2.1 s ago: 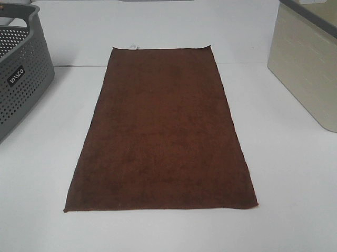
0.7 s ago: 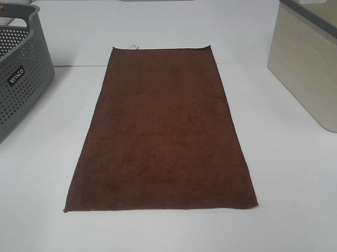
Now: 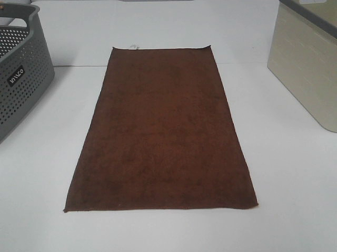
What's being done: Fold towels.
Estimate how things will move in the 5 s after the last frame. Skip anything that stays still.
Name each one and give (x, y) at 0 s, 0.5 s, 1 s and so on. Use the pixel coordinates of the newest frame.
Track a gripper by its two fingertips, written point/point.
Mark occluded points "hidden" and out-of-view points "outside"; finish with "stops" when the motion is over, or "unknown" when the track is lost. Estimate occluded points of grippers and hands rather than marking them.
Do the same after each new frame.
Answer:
brown towel: (161, 134) (161, 134) (161, 134) (161, 134) (161, 134) (161, 134) (161, 134) (161, 134) (162, 135) (163, 135) (162, 141)
left gripper: outside outside outside outside outside outside (53, 162)/(17, 176) (79, 165)/(50, 180) (89, 167)/(70, 179) (95, 169)/(87, 175) (94, 178)/(92, 181)
right gripper: outside outside outside outside outside outside (279, 163)/(317, 173) (250, 168)/(281, 179) (240, 170)/(261, 179) (235, 171)/(244, 176) (237, 176)/(238, 179)

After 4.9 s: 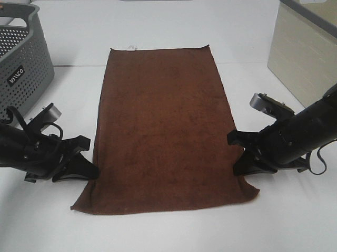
brown towel: (163, 135) (161, 156) (161, 167) (161, 145) (162, 124) (161, 117) (161, 110) (161, 104) stops
left gripper: (98, 172)/(97, 175) (81, 196)/(79, 199) (65, 231)/(63, 235) (75, 171)/(73, 175) (97, 109)/(94, 111) (104, 89)/(95, 93) (109, 75)/(93, 82) (114, 62)/(90, 71) (110, 76)/(82, 87) (106, 93)/(74, 105) (107, 105)/(75, 117)
right gripper: (234, 169)/(235, 172) (245, 195)/(247, 199) (260, 230)/(262, 234) (244, 165)/(245, 169) (223, 101)/(225, 104) (216, 85)/(223, 88) (211, 76)/(224, 80) (206, 67)/(225, 71) (209, 74)/(231, 80) (212, 83)/(237, 90) (217, 103)/(244, 110)

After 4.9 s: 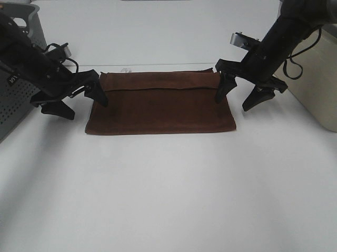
brown towel: (161, 104) (161, 104) (161, 104) (159, 118) (157, 129) (157, 123) (156, 116) (156, 114) stops
left gripper: (106, 104)/(73, 117) (114, 109)/(84, 121) (105, 121)/(103, 122) (92, 137)/(90, 138) (83, 148)/(81, 150) (88, 129)/(85, 131) (92, 110)/(89, 112) (100, 103)/(76, 112) (101, 108)/(77, 117) (94, 109)/(83, 114) (94, 109)/(83, 114)
right gripper: (217, 101)/(244, 109) (215, 112)/(240, 119) (218, 117)/(220, 119) (229, 127)/(231, 129) (235, 138)/(237, 140) (228, 122)/(231, 124) (221, 107)/(224, 108) (209, 98)/(237, 107) (206, 96)/(241, 107) (207, 87)/(242, 97) (208, 79)/(243, 89)

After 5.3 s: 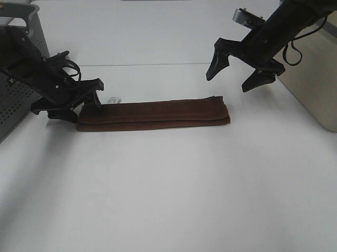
brown towel: (154, 114) (154, 114) (153, 114) (153, 114) (152, 114) (152, 114) (142, 114) (147, 108) (171, 107) stops
left gripper: (101, 110)/(77, 120) (95, 111)/(80, 115) (89, 110)/(85, 113) (95, 108)/(73, 115) (95, 109)/(78, 115) (92, 112)/(88, 114) (84, 102)/(81, 104) (117, 71)/(114, 73) (183, 79)/(179, 81) (193, 56)/(167, 72) (158, 36)/(131, 51)
right gripper: (208, 79)/(243, 90) (208, 78)/(243, 89) (208, 71)/(244, 83) (209, 72)/(244, 83) (209, 72)/(244, 83) (209, 72)/(244, 83) (209, 72)/(244, 83) (209, 75)/(245, 87) (209, 77)/(245, 89) (196, 69)/(230, 85) (162, 62)/(192, 84)

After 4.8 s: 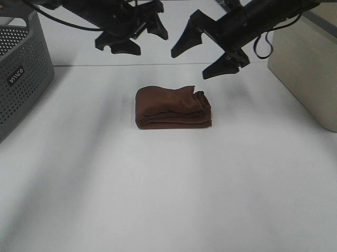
left gripper: (167, 37)/(140, 52) (144, 33)/(118, 49) (139, 29)/(111, 42) (114, 19)/(82, 25) (69, 8)/(30, 7) outside outside outside outside outside outside
right gripper: (173, 55)/(204, 76) (146, 72)/(174, 95) (165, 77)/(195, 95) (200, 63)/(239, 74) (259, 45)/(311, 47) (327, 105)/(336, 115) outside outside outside outside outside

